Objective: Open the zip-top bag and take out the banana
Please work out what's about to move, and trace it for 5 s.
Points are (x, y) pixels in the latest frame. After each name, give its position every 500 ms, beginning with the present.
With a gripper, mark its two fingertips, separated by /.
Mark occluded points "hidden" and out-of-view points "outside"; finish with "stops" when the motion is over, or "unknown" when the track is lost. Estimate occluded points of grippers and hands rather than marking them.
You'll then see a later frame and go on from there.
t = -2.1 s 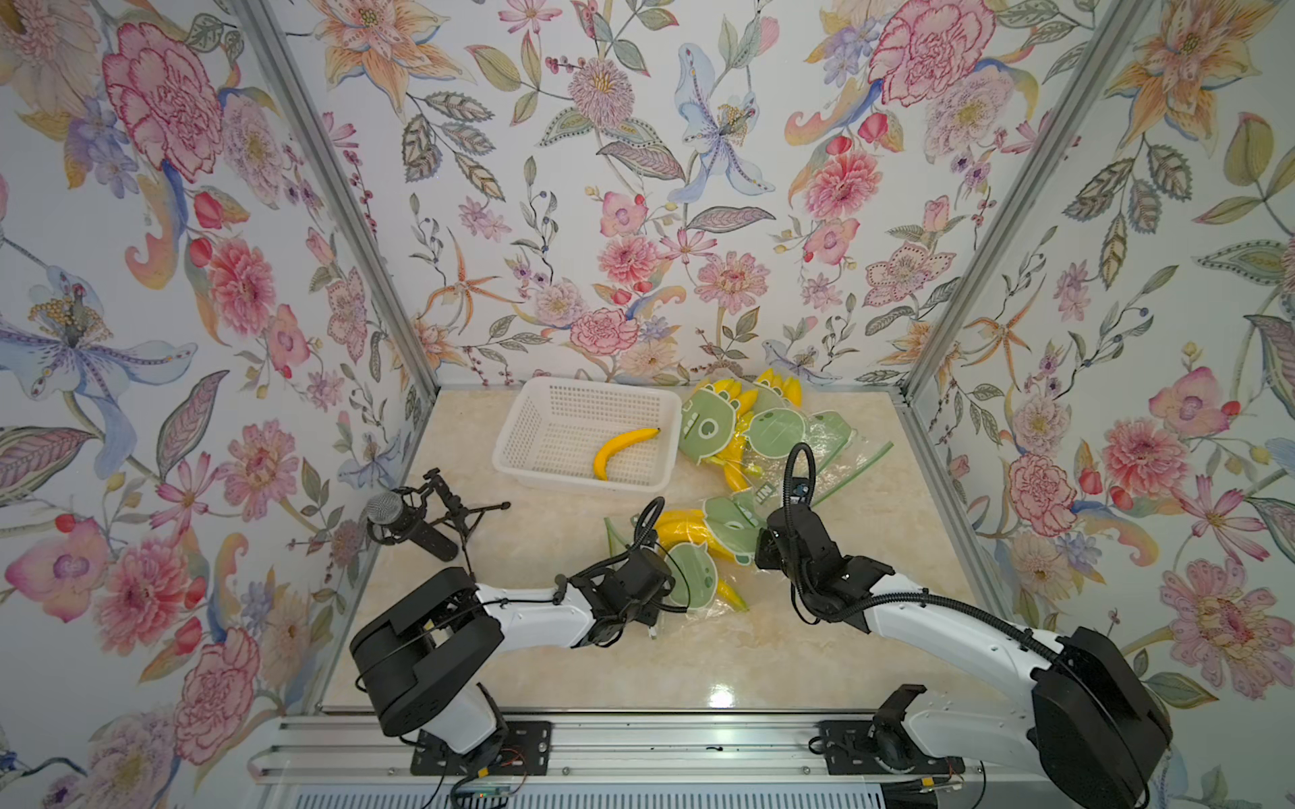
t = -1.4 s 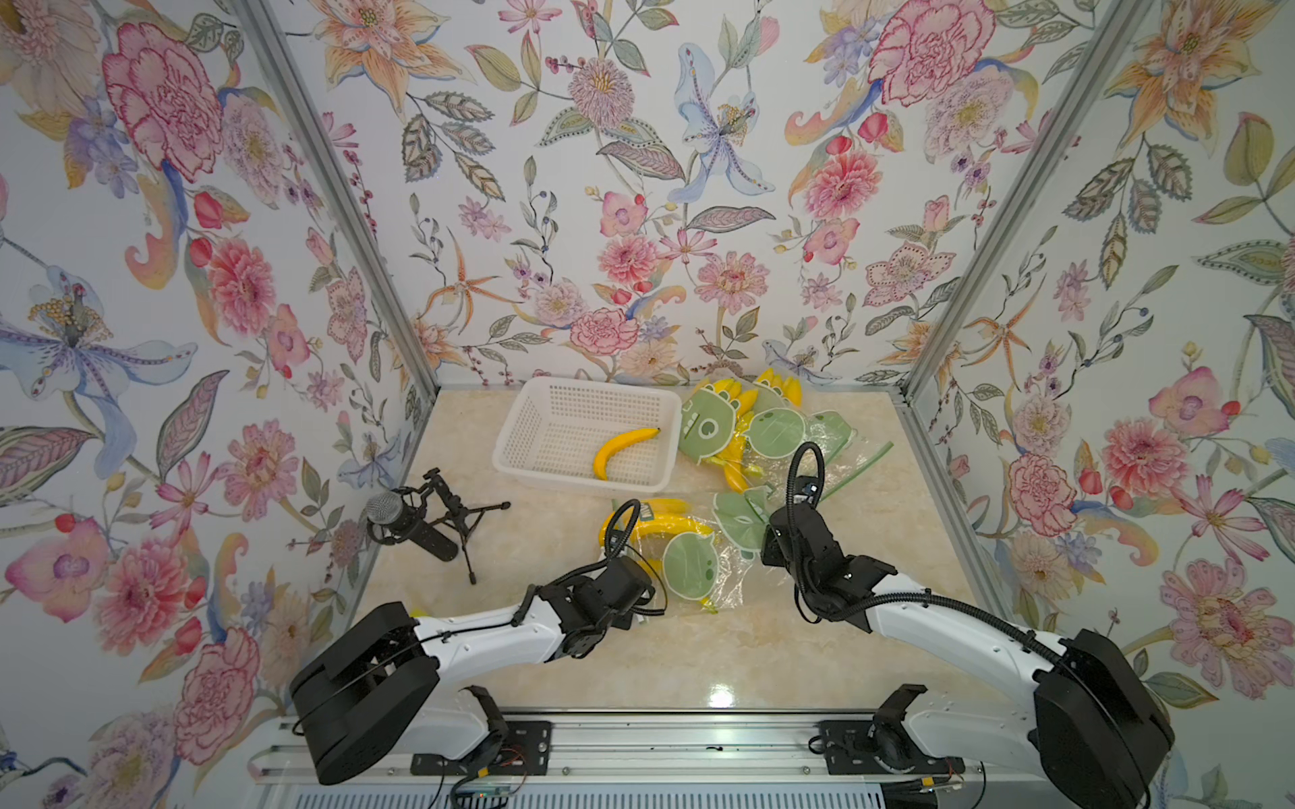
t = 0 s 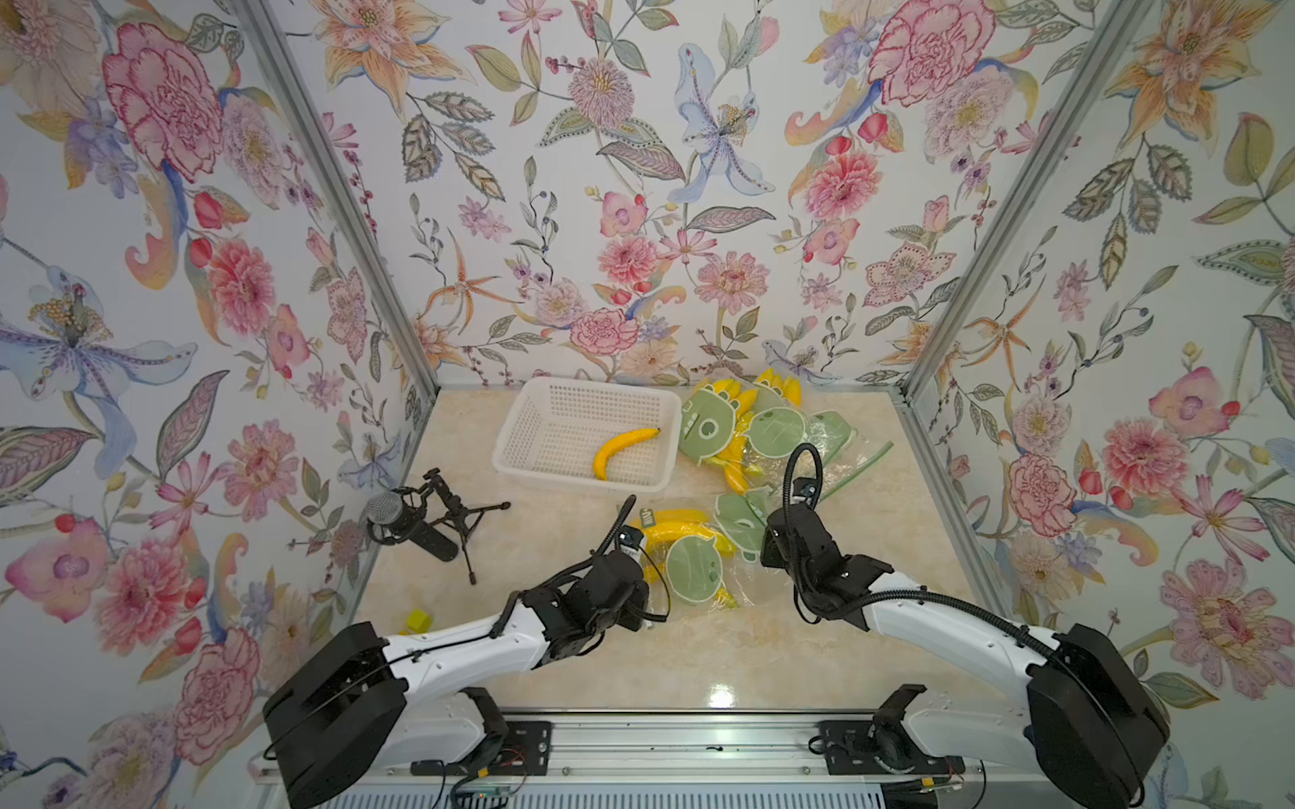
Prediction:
single yellow banana: (672, 522) (670, 522) (670, 522) (670, 522) (667, 530) (665, 539) (634, 524) (599, 480) (618, 405) (638, 417) (631, 428)
left gripper: (650, 576)/(635, 560) (660, 576)/(645, 558) (664, 568)/(650, 552) (664, 566)/(656, 556) (654, 569)/(645, 559) (644, 571)/(635, 561) (614, 549)/(605, 539) (584, 497)/(574, 487) (604, 416)/(595, 404) (639, 432)/(627, 419) (637, 476)/(624, 462)

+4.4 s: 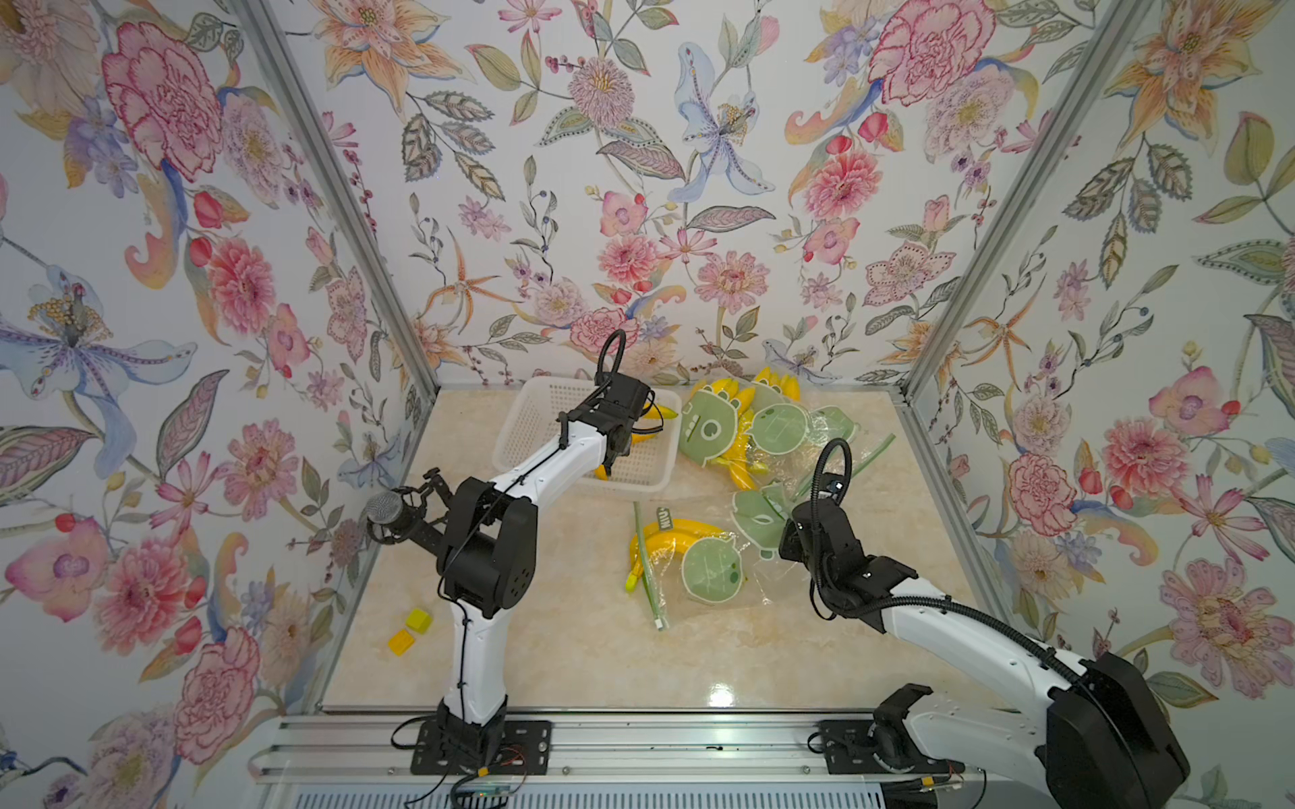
clear zip-top bag with green print: (718, 552) (718, 552) (718, 552) (718, 552) (718, 552) (718, 552) (726, 540) (741, 510) (761, 550) (767, 556) (797, 566)
single yellow banana: (639, 415) (633, 425) (626, 436) (619, 447) stops
bunch of yellow bananas: (674, 544) (674, 544) (674, 544) (674, 544) (674, 544) (672, 542) (643, 523) (601, 439) (573, 366) (601, 417) (601, 424)
left gripper: (639, 423)/(627, 411) (637, 467)/(625, 453) (635, 512)/(622, 496) (633, 556)/(619, 538) (643, 572)/(631, 554) (647, 569)/(638, 556) (619, 551)/(608, 540) (573, 481)/(560, 471) (546, 388)/(534, 378) (577, 423)/(567, 413) (580, 438)/(567, 419)
right gripper: (785, 548)/(789, 540) (785, 549)/(789, 541) (785, 549)/(789, 541) (785, 550)/(789, 542) (785, 550)/(789, 542) (785, 550)/(789, 542) (795, 549)/(799, 541) (811, 550)/(815, 542) (822, 552)/(826, 544) (828, 556)/(832, 548) (858, 564)/(862, 556)

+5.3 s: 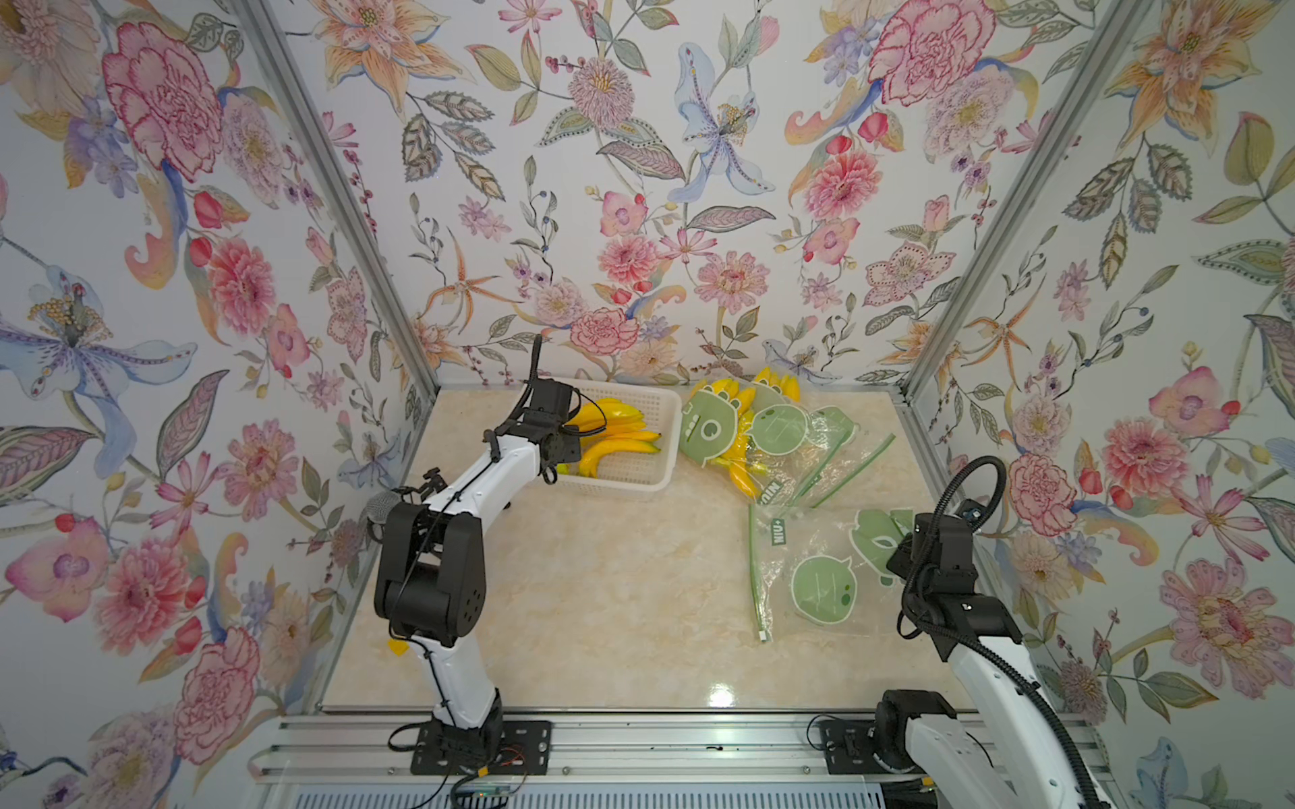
clear zip-top bag with green print: (834, 568) (868, 574) (876, 576) (889, 576) (903, 575) (911, 575) stops
clear zip-top bag with green print: (757, 447) (757, 447) (757, 447) (757, 447) (757, 447) (755, 451) (750, 461) (745, 471) (739, 487) (731, 512) (731, 508)
bunch of yellow bananas: (732, 435) (732, 435) (732, 435) (732, 435) (732, 435) (732, 438) (730, 445) (728, 453) (725, 467) (722, 491) (724, 488)
left gripper: (579, 445)/(564, 419) (571, 457)/(559, 431) (567, 461)/(556, 435) (606, 493)/(596, 468) (646, 525)/(636, 502) (670, 546)/(660, 524) (670, 551)/(661, 528) (670, 555)/(661, 533) (678, 567)/(670, 545) (698, 589)/(690, 566) (701, 587)/(697, 575)
right gripper: (894, 564)/(898, 556) (931, 546)/(937, 534) (751, 570)/(747, 546) (783, 531)/(779, 509) (815, 491)/(812, 471) (829, 474)/(827, 457) (817, 490)/(817, 475) (805, 506)/(806, 494) (787, 530)/(788, 519) (761, 564)/(761, 552) (768, 583)/(764, 561)

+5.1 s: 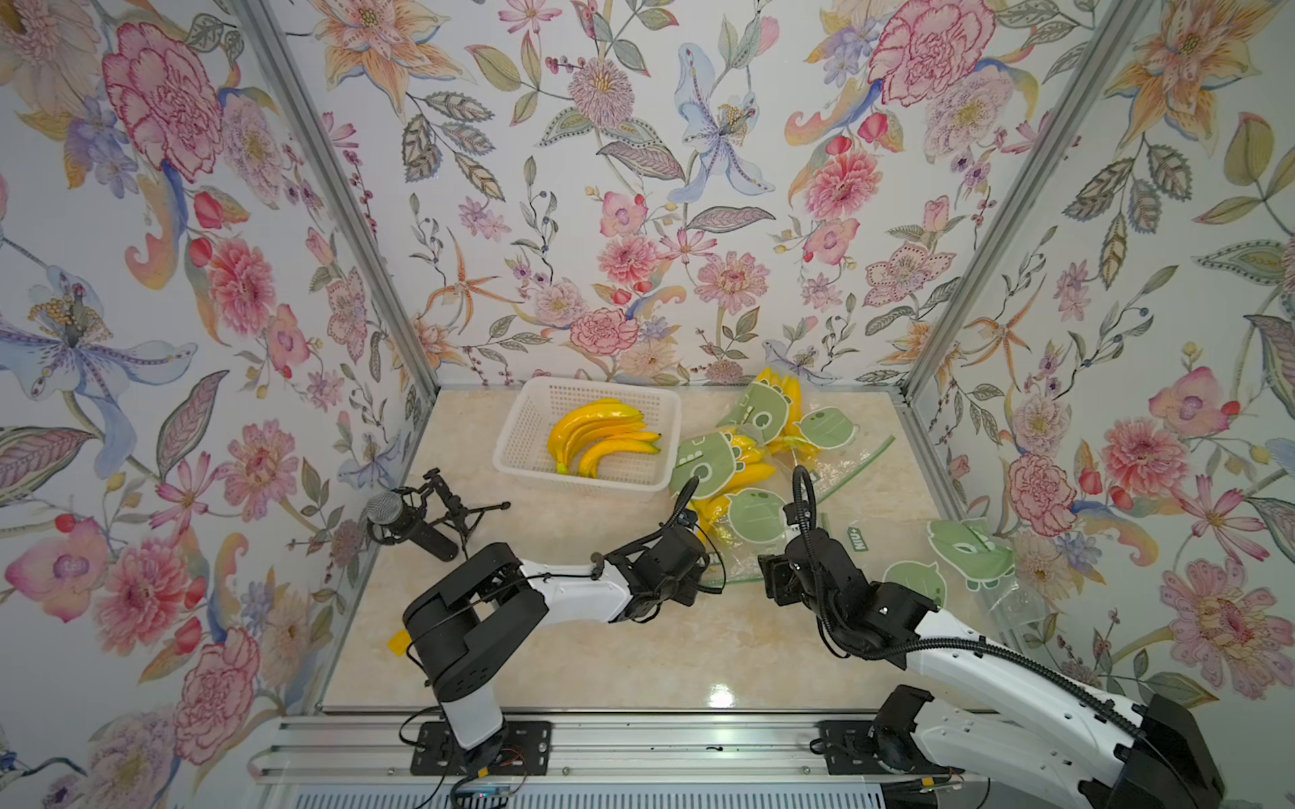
left gripper: (702, 587)/(698, 576) (694, 575)/(690, 567) (687, 570)/(683, 562) (684, 568)/(680, 560) (682, 562)/(678, 554) (674, 568)/(658, 566) (686, 565)/(670, 563) (686, 575)/(673, 556) (686, 568)/(677, 554) (694, 565)/(686, 553) (700, 563)/(692, 553)
right gripper: (769, 587)/(765, 562) (721, 588)/(747, 568) (717, 582)/(737, 565) (718, 572)/(728, 560) (720, 560)/(726, 550) (741, 534)/(747, 528) stops

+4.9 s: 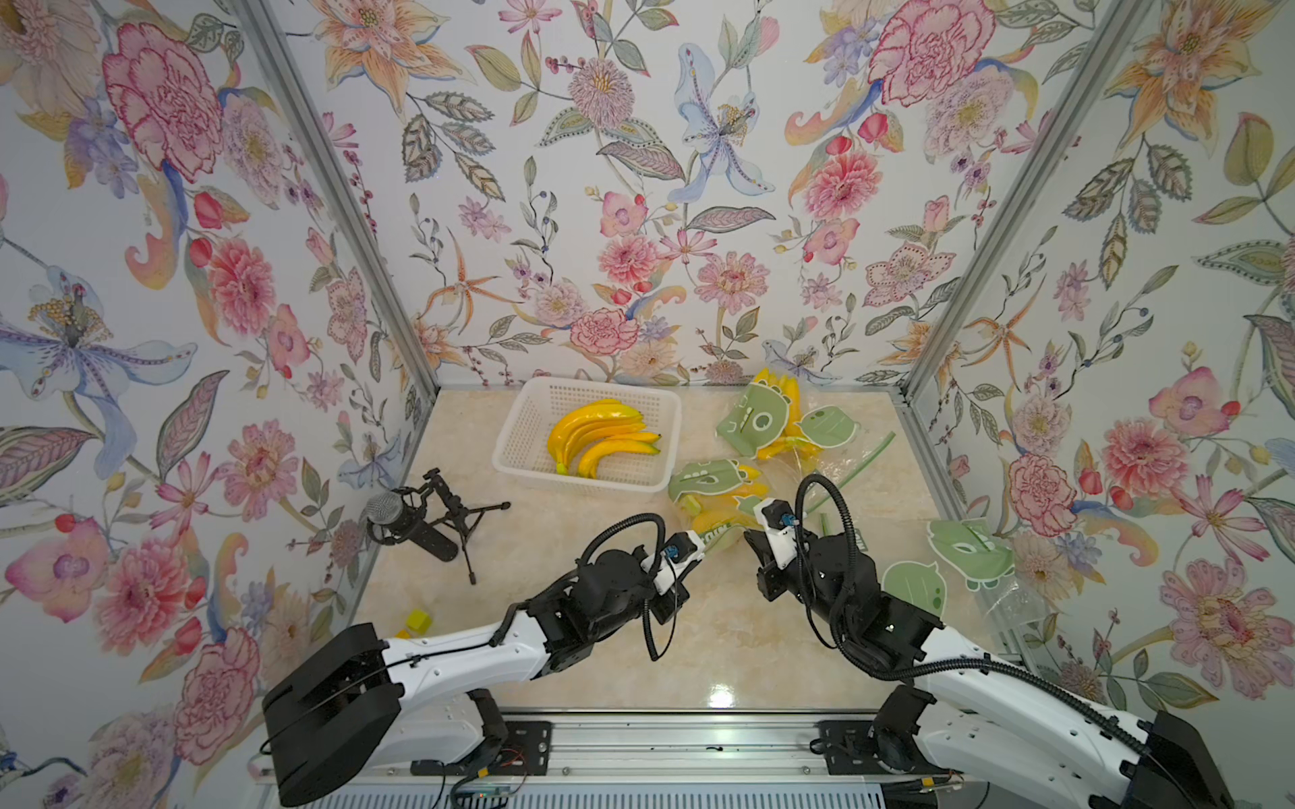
clear zip-top bag with green print: (724, 508) (725, 511) (726, 515) (726, 518) (726, 520) (725, 521) (721, 520) (713, 516) (701, 514) stops
left gripper: (700, 562)/(692, 552) (698, 568)/(692, 559) (696, 573)/(692, 565) (693, 575)/(689, 568) (690, 576)/(686, 570) (685, 569)/(681, 563) (668, 555)/(664, 550) (643, 533)/(639, 529) (620, 515)/(616, 511) (607, 507)/(603, 504) (605, 506)/(601, 504)
right gripper: (745, 534)/(751, 528) (721, 556)/(727, 543) (697, 578)/(703, 557) (689, 582)/(696, 562) (686, 580)/(694, 564) (688, 575)/(694, 566) (694, 569)/(698, 564) (701, 565)/(705, 561) (709, 570)/(713, 565) stops

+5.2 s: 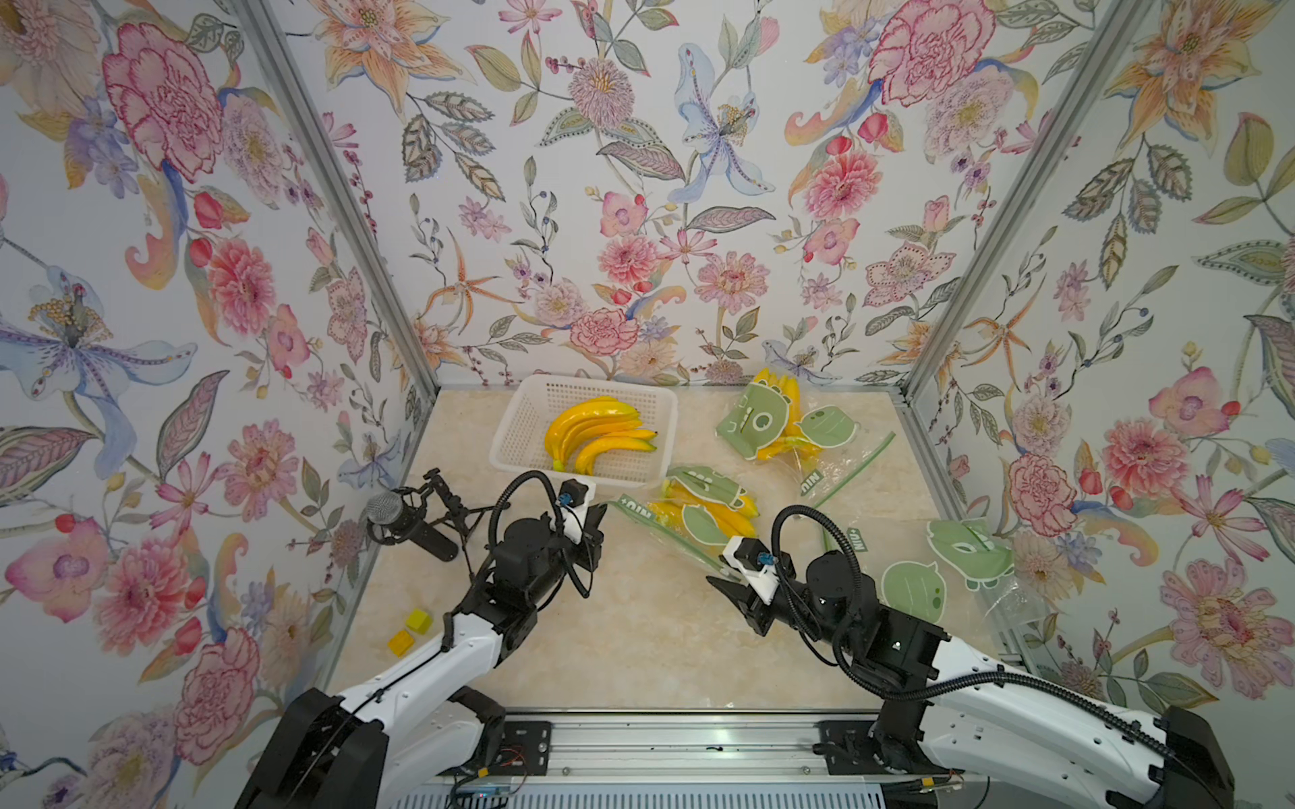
clear zip-top bag with green print: (692, 514) (698, 514) (705, 514) (708, 514) (709, 515) (710, 510) (712, 515) (714, 520) (713, 523) (711, 528) (708, 538)
bunch of yellow bananas: (706, 508) (712, 505) (717, 501) (720, 500) (722, 499) (731, 498) (725, 503) (722, 506) stops
left gripper: (607, 506)/(603, 504) (617, 516)/(613, 513) (627, 526)/(623, 522) (635, 531)/(631, 527) (636, 524)/(632, 520) (617, 498)/(613, 493) (663, 541)/(655, 536) (676, 558)/(670, 554) (673, 559)/(667, 555) (666, 560)/(660, 556) (658, 570)/(652, 564)
right gripper: (706, 576)/(722, 560) (694, 563)/(708, 546) (681, 550)/(693, 532) (684, 547)/(693, 531) (704, 555)/(711, 544) (704, 540)/(714, 534) (684, 550)/(692, 544) (682, 560)/(688, 554) (684, 560)/(690, 554) (686, 559)/(693, 553) (692, 556)/(700, 550)

